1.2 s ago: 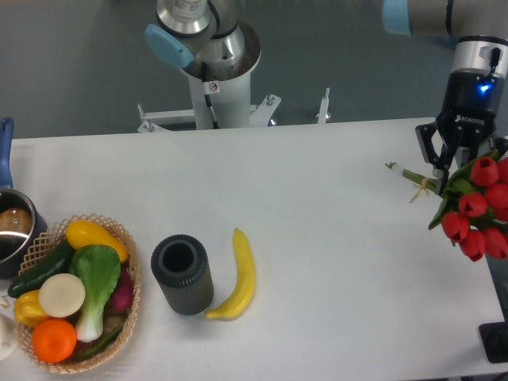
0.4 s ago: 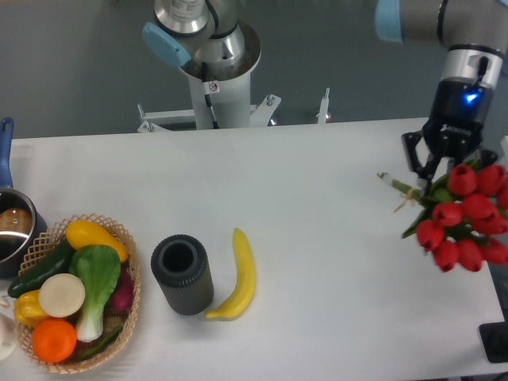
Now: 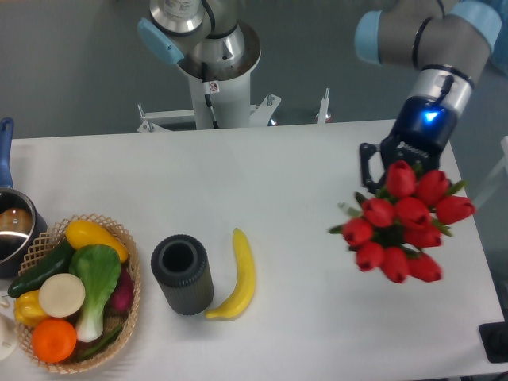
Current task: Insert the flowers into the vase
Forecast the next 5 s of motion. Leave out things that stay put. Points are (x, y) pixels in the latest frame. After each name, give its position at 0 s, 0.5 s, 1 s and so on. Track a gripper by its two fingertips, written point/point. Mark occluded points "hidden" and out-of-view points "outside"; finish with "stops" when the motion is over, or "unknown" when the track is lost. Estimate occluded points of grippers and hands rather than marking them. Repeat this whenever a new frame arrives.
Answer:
red tulip bouquet: (400, 221) (306, 195) (187, 195) (160, 176) (167, 173) (171, 175) (174, 180) (179, 204) (177, 217) (176, 229) (178, 238)
gripper: (384, 230)/(365, 221) (301, 224)/(284, 211) (199, 233)/(187, 217) (173, 224)/(162, 208) (174, 224)/(164, 209) (173, 220)/(163, 205) (176, 225)/(166, 211) (183, 242)/(173, 228) (180, 247)/(171, 234) (180, 253)/(171, 240) (184, 262)/(175, 249)

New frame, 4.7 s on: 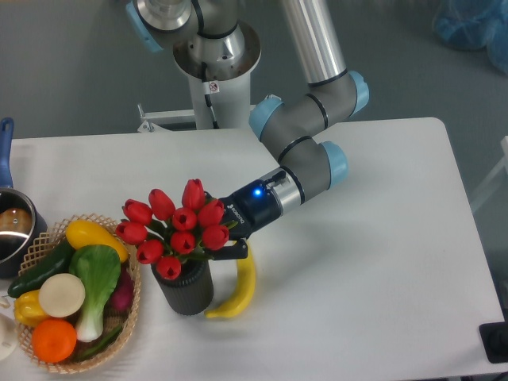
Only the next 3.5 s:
red tulip bouquet: (176, 235) (179, 240) (177, 242) (175, 243) (173, 244) (168, 244) stops
gripper: (182, 259)/(173, 246) (185, 263)/(175, 248) (187, 266)/(174, 245) (189, 266)/(172, 241) (184, 266)/(165, 235) (197, 268)/(172, 229) (265, 256)/(232, 224) (422, 187)/(371, 175)

